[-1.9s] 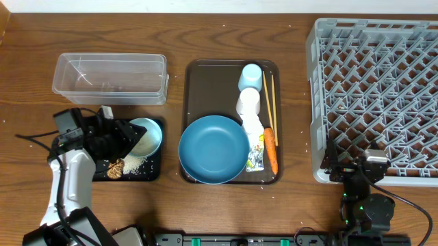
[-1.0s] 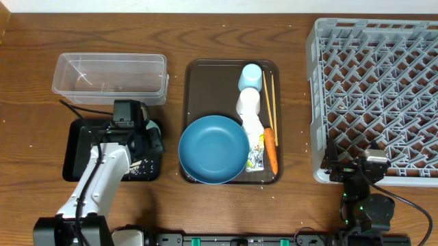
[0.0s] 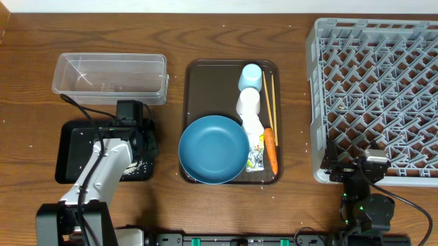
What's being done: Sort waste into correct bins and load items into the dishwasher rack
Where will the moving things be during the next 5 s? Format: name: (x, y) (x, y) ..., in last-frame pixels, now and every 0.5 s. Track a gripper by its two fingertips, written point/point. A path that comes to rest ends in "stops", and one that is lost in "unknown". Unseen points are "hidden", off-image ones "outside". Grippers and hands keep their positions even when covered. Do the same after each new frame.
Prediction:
small light blue bowl: hidden (129, 156) (133, 148) (124, 135) (115, 126) (123, 127) (114, 128) (114, 127) (113, 125) (113, 123) (114, 119)
white rice: (129, 158) (129, 160) (130, 154) (123, 150) (116, 152) stops
robot's left gripper: (137, 152)/(150, 148) (143, 150)/(144, 150) (147, 136)/(147, 136) (128, 122)/(129, 121) (111, 118)/(111, 117) (117, 119)/(117, 119) (105, 121)/(105, 120) (101, 119)/(101, 119) (100, 118)/(100, 118) (102, 118)/(102, 117) (102, 114)/(102, 114)

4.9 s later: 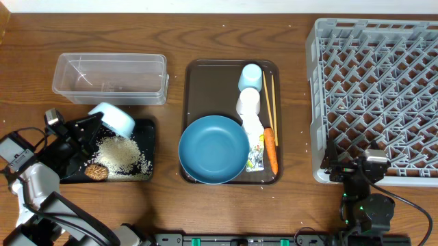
small light blue bowl: (113, 120) (117, 119) (130, 109) (167, 97) (194, 82) (205, 81) (209, 86) (212, 89) (215, 92) stops
robot's left gripper: (102, 115)/(102, 114) (105, 112)/(104, 112) (125, 104)/(125, 104) (177, 87)/(177, 87) (204, 76)/(205, 76) (217, 73)/(218, 73) (222, 82)/(226, 83) (219, 82)/(230, 83) (216, 76)/(232, 79) (203, 84)/(238, 92) (195, 95)/(231, 102)

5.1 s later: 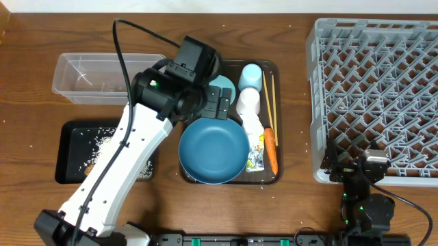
pale pink cup: (248, 102) (248, 102) (248, 102) (248, 102) (248, 102) (248, 102) (248, 102) (248, 102) (249, 102) (249, 103) (283, 96)
robot's left gripper: (186, 97)/(223, 103) (92, 110)/(122, 85) (74, 118)/(100, 89) stops
robot's right gripper: (332, 138)/(370, 141) (332, 138)/(370, 141) (332, 134)/(364, 128) (337, 136)/(369, 121) (300, 71)/(335, 59) (227, 90)/(253, 76) (239, 99)/(269, 93) (232, 104)/(262, 98) (238, 101)/(262, 97) (241, 101)/(260, 98) (244, 99)/(260, 96)

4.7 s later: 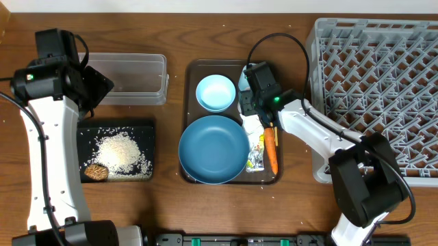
pale pink cup: (249, 103) (306, 92) (364, 81) (407, 76) (400, 95) hidden hidden hidden (393, 105) stops
light blue cup: (250, 79) (250, 79) (250, 79) (250, 79) (250, 79) (250, 79) (250, 79) (250, 79) (250, 79) (267, 68) (295, 49)
robot's right gripper: (243, 100)/(259, 97) (247, 92)/(264, 89) (323, 66)/(343, 68) (421, 74)/outside (403, 79)/(428, 93) (377, 62)/(404, 74) (274, 47)/(303, 44) (240, 65)/(268, 59) (233, 74)/(261, 67) (242, 73)/(260, 69) (266, 54)/(283, 52)

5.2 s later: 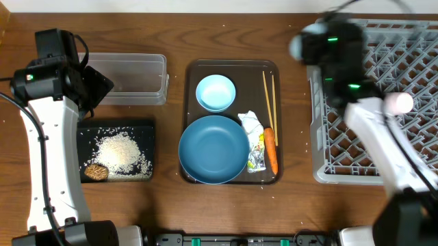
light blue cup: (307, 42) (384, 81) (428, 105) stops
robot's right gripper: (311, 31)/(330, 32) outside (435, 69)/outside (366, 32)/(399, 38) (263, 73)/(293, 68) (247, 93)/(273, 89) (253, 88)/(271, 87) (255, 93)/(269, 92) (255, 97)/(267, 97) (261, 97)/(264, 97) (265, 91)/(265, 91)

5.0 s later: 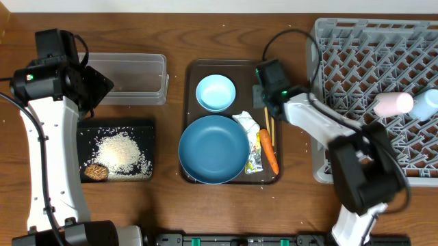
wooden chopstick: (265, 101) (289, 59) (266, 61) stops
robot's right gripper: (265, 91)/(265, 91) (320, 49)/(320, 49) (316, 53)/(328, 55) (251, 64)/(274, 64) (252, 47)/(282, 43) (261, 30)/(291, 38) (270, 35)/(293, 57) (274, 48)/(288, 73) (273, 54)/(283, 73) (277, 59)/(282, 67) (280, 60)/(282, 64)

